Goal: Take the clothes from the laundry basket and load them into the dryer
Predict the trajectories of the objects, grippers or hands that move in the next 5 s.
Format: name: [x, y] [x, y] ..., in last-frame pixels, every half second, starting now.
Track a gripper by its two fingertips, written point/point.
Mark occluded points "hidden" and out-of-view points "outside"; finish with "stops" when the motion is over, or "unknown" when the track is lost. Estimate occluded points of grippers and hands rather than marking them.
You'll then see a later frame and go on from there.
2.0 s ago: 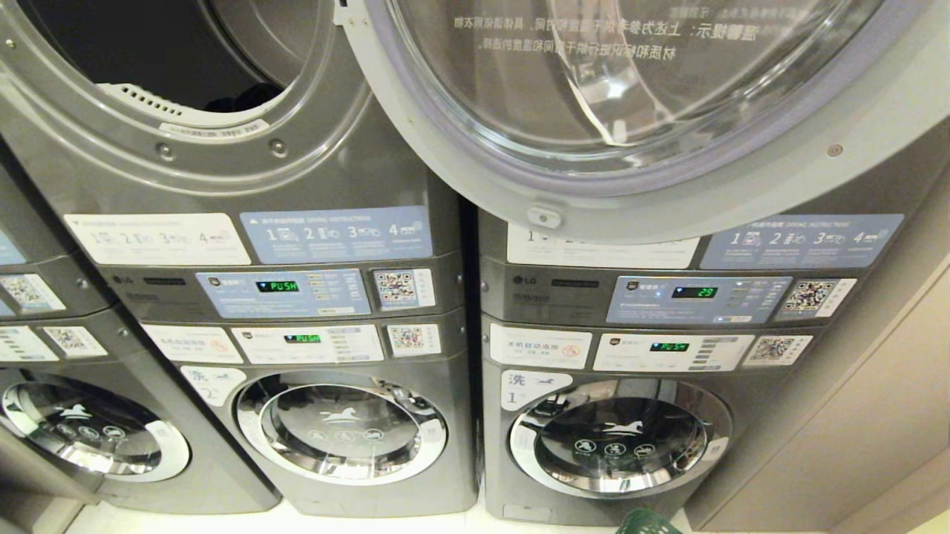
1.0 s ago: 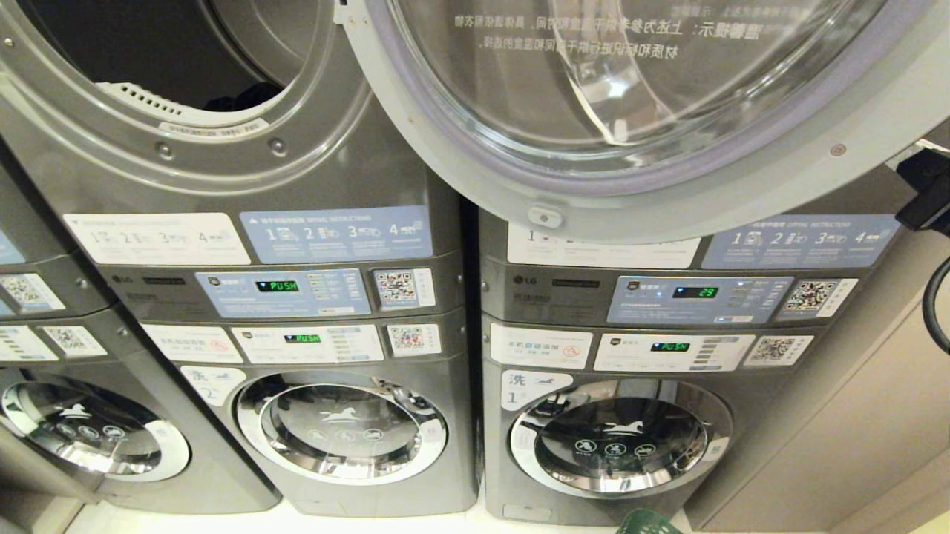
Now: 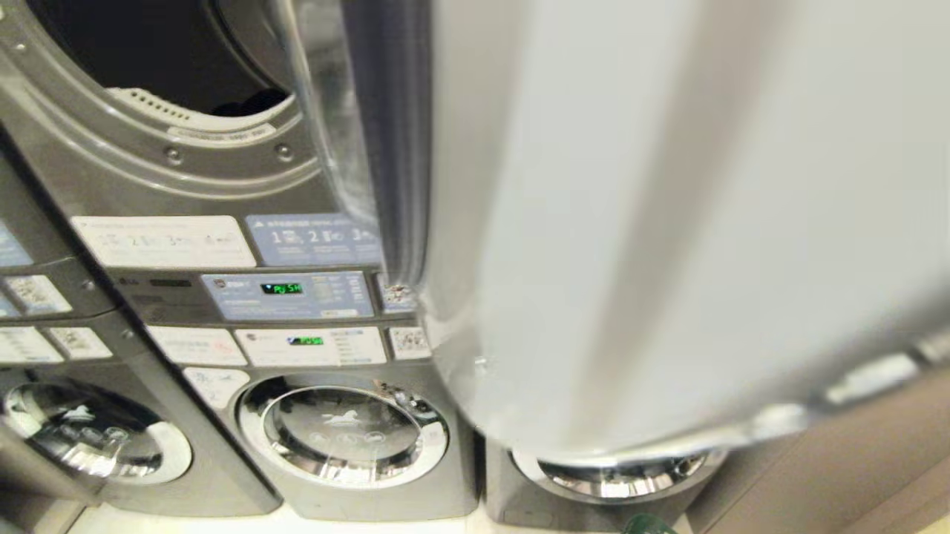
round glass dryer door: [631, 171] [653, 164] [653, 155] [643, 148] [614, 131] [572, 117] [440, 117] [249, 104] [178, 111] stops
robot's right gripper: outside outside outside outside [914, 272]/[908, 266] [769, 240]/[766, 235] [606, 200]/[605, 196] [185, 175]/[194, 172] [322, 150]/[327, 148] [699, 183]/[701, 182] [918, 424]/[921, 422]

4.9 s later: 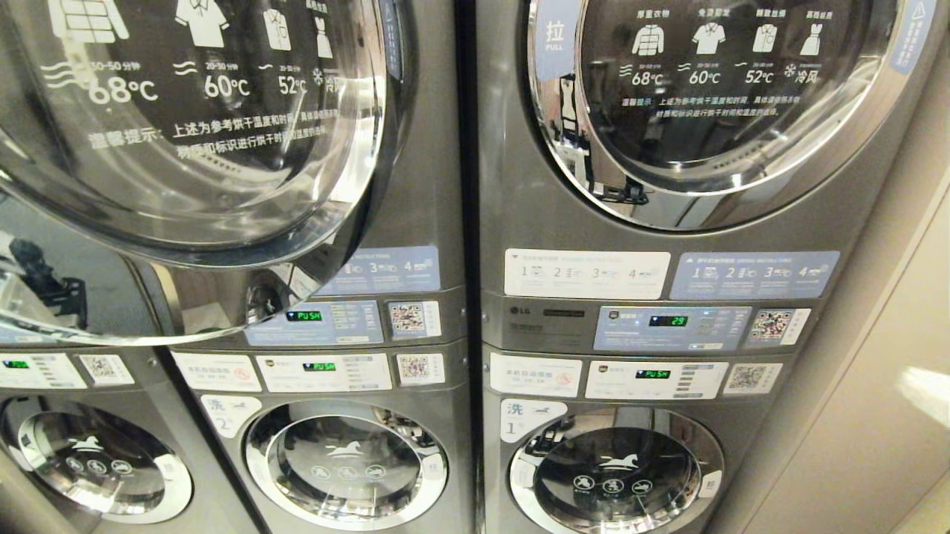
round glass dryer door: [178, 111] [178, 111] [163, 114] [146, 117] [134, 119] [134, 119] [134, 119] [134, 119] [134, 114] [136, 96] [137, 83]
robot's right gripper: [895, 385]/[897, 383] outside outside outside outside outside stops

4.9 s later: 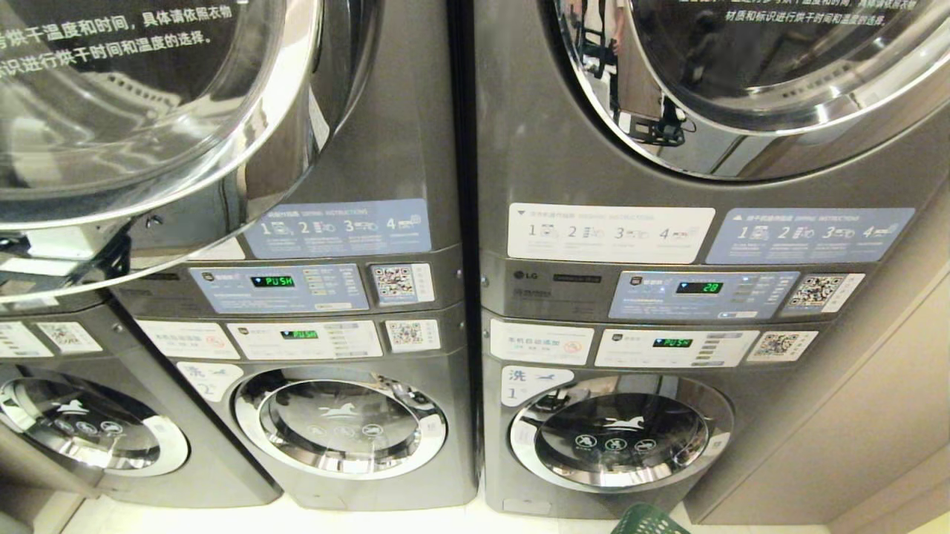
round glass dryer door: [137, 85] [137, 70] [144, 57] [150, 45] [155, 39] [158, 37] [162, 38] [163, 39] [163, 39] [163, 39] [211, 37]
robot's left gripper: outside outside outside outside outside [40, 79]/[44, 80] outside outside outside outside outside

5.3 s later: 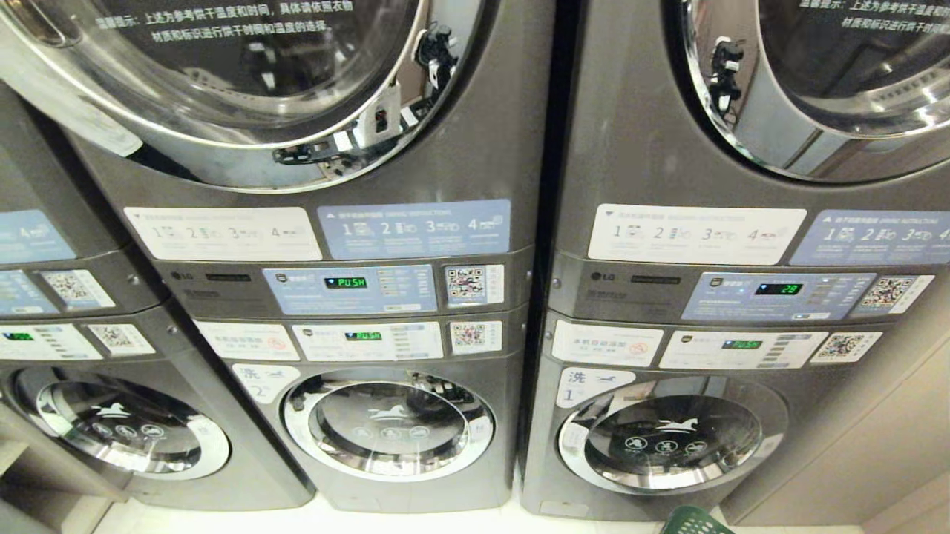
round glass dryer door: [245, 36] [316, 33] [405, 36] [442, 51] [438, 71] [435, 80] [436, 80] [436, 80] [449, 74] [464, 67] [467, 67]

